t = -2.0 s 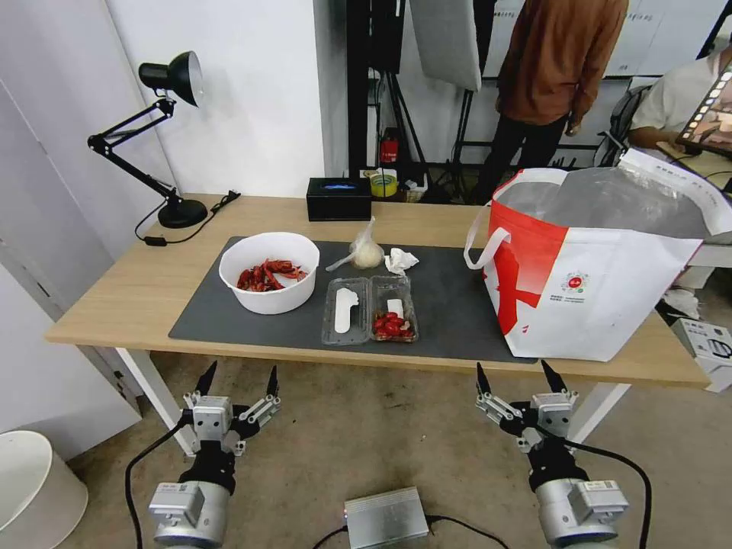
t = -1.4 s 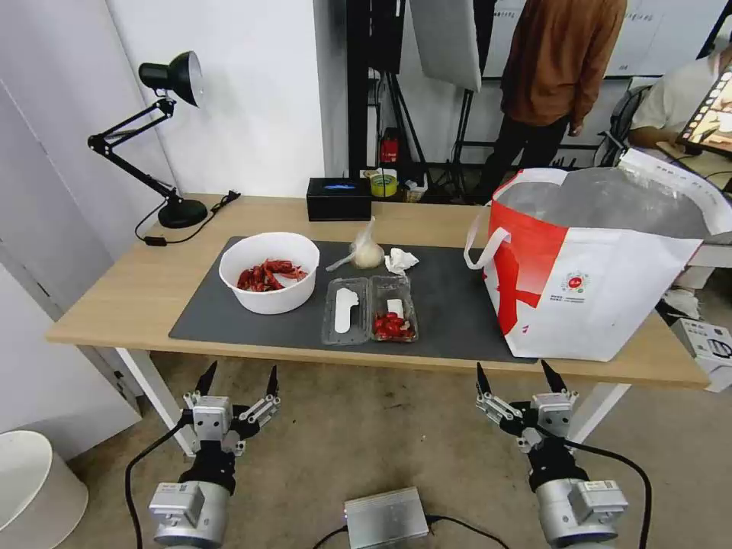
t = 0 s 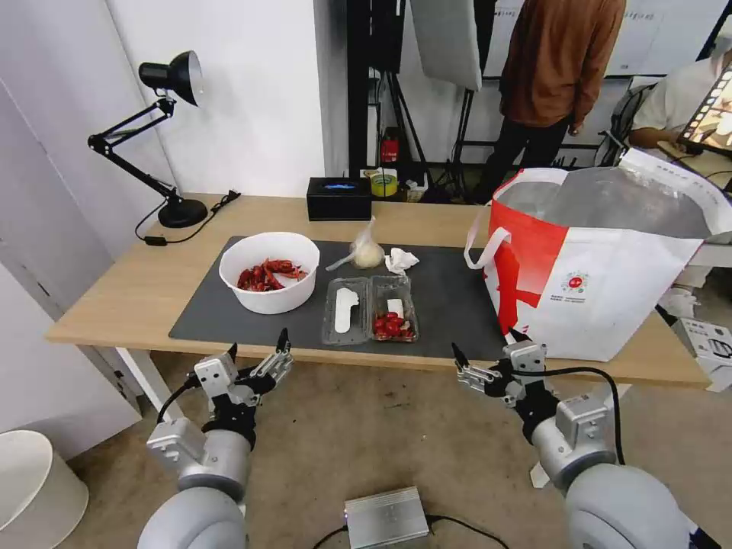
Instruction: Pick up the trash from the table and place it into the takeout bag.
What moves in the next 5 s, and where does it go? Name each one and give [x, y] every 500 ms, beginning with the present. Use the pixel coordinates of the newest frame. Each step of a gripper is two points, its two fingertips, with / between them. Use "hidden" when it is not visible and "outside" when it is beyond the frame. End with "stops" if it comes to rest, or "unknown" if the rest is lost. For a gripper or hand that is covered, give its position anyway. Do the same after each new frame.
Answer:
robot's left gripper: [233, 346]/[285, 330] [253, 360]/[298, 337] [281, 371]/[318, 341] [312, 378]/[342, 343] [355, 352]/[383, 317] [359, 349]/[386, 314] [357, 349]/[385, 315] [356, 350]/[385, 317] [355, 351]/[383, 317] [351, 347]/[379, 314] [347, 350]/[374, 316]

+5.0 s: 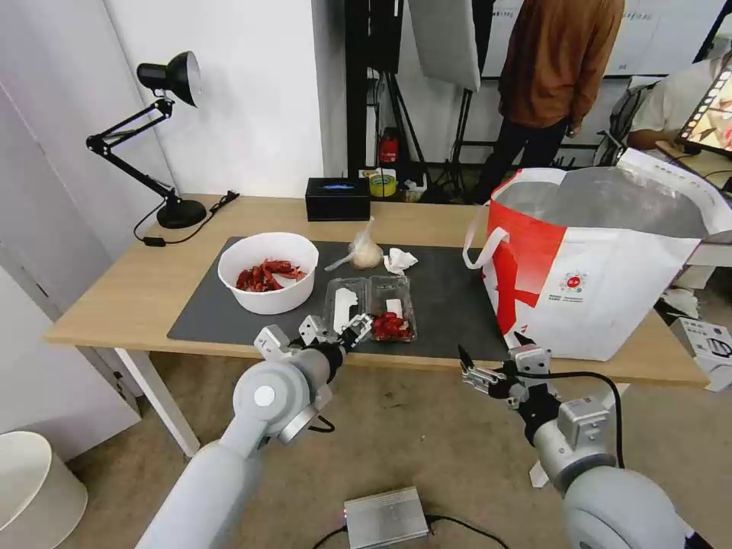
clear plastic clamshell box with red food scraps: [371, 310] [371, 309] [371, 308] [371, 304] [373, 302] [376, 300] [385, 300] [390, 303] stops
robot's left gripper: [347, 350]/[374, 316] [344, 346]/[371, 312] [344, 343]/[370, 308] [340, 335]/[366, 300] [344, 328]/[369, 291] [343, 318]/[368, 282] [352, 311]/[378, 275] [363, 316]/[392, 281] [371, 303]/[399, 281] [389, 292]/[400, 288] [394, 304]/[394, 304]

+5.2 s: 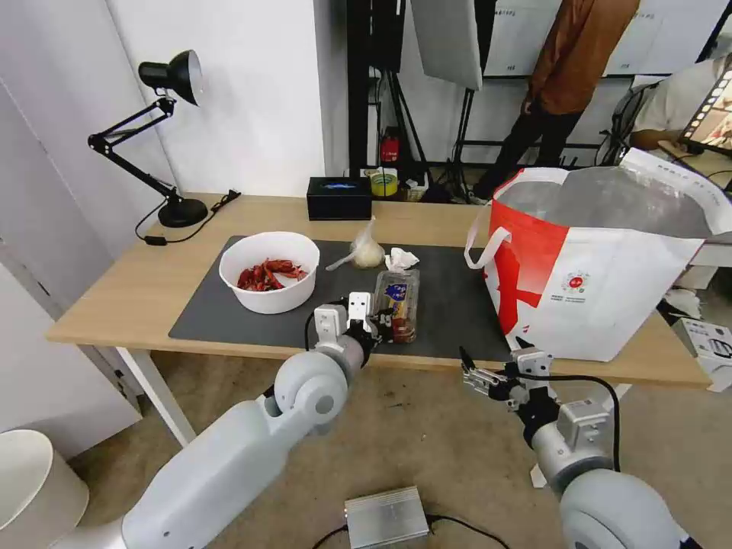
robot's left gripper: [392, 309]/[392, 309] [384, 317]/[384, 317] [385, 324]/[385, 324] [383, 322]/[383, 322] [384, 324]/[385, 324] [395, 324]/[395, 324] [393, 325]/[393, 325] [390, 325]/[390, 325] stops
robot's right gripper: [518, 341]/[462, 351] [518, 340]/[462, 350] [509, 346]/[457, 343] [489, 334]/[448, 316] [479, 307]/[444, 280] [481, 305]/[445, 278] [463, 298]/[428, 271] [453, 296]/[414, 271] [443, 301]/[404, 279] [433, 300]/[394, 279] [426, 302]/[388, 282]

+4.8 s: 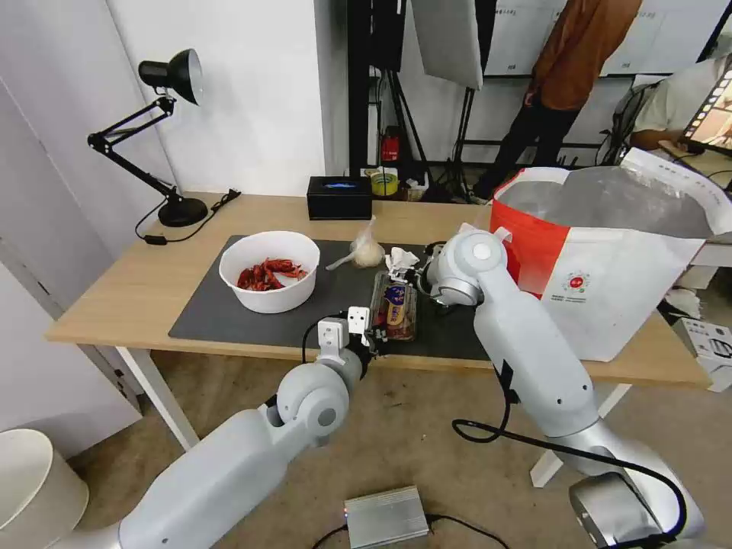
clear plastic clamshell box with red food scraps: [393, 307] [393, 307] [393, 307] [393, 307] [393, 307] [393, 307] [392, 307] [391, 307] [395, 308] [405, 301] [414, 268]
robot's left gripper: [385, 326]/[385, 326] [384, 326]/[385, 326] [384, 326]/[384, 326] [385, 327]/[386, 327] [385, 326]/[385, 326] [384, 326]/[384, 326] [384, 324]/[384, 324] [382, 318]/[383, 318] [350, 296]/[377, 296] [311, 299]/[357, 296] [287, 315]/[334, 311]
robot's right gripper: [431, 302]/[393, 281] [425, 302]/[387, 282] [419, 303]/[382, 282] [415, 303]/[378, 281] [419, 305]/[382, 284] [415, 305]/[385, 288] [405, 300]/[391, 292] [399, 297]/[398, 296] [400, 295]/[400, 295] [408, 283]/[408, 283] [416, 249]/[416, 249]

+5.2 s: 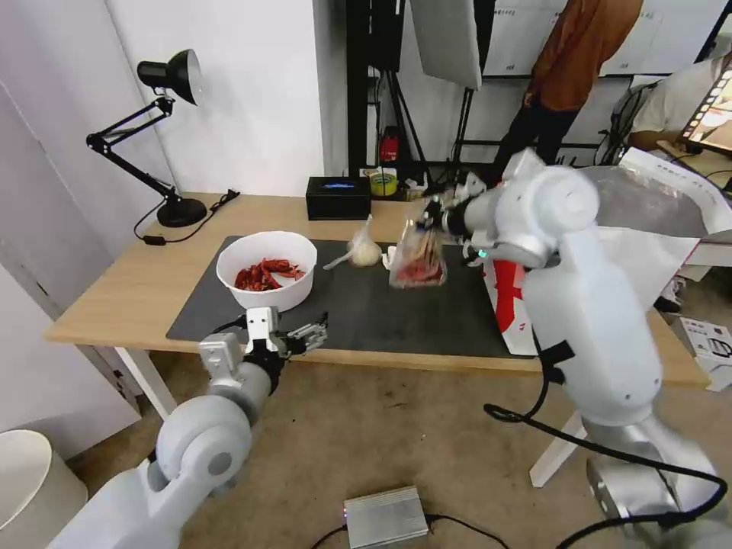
clear plastic clamshell box with red food scraps: [417, 253] [469, 214] [520, 175] [575, 163] [589, 189] [590, 199] [584, 194] [578, 196] [573, 201] [573, 209] hidden
robot's left gripper: [280, 318]/[328, 313] [261, 324]/[311, 317] [268, 326]/[317, 320] [276, 331]/[325, 325] [278, 334]/[327, 328] stops
robot's right gripper: [420, 227]/[420, 226] [452, 148]/[452, 147] [531, 129]/[530, 129] [591, 132]/[591, 131] [613, 169]/[613, 169] [605, 184]/[605, 184] [605, 169]/[605, 169] [592, 182]/[592, 182] [591, 192]/[589, 188] [603, 202]/[585, 175] [610, 212]/[581, 169]

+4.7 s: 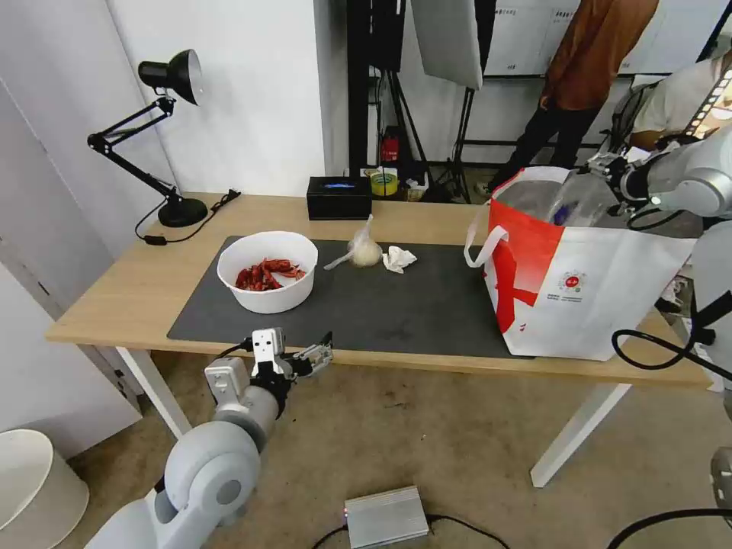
robot's left gripper: [283, 339]/[331, 333] [282, 336]/[330, 330] [279, 335]/[328, 329] [275, 336]/[324, 329] [275, 334]/[324, 327] [280, 330]/[329, 326] [271, 327]/[321, 324] [263, 326]/[313, 328] stops
robot's right gripper: [607, 206]/[583, 171] [611, 211]/[581, 169] [602, 202]/[574, 158] [543, 183]/[513, 141] [490, 229]/[450, 207] [504, 272]/[453, 279] [500, 287]/[450, 297] [500, 315]/[449, 324] [510, 345]/[459, 350] [501, 331]/[451, 338] [478, 278]/[431, 283]

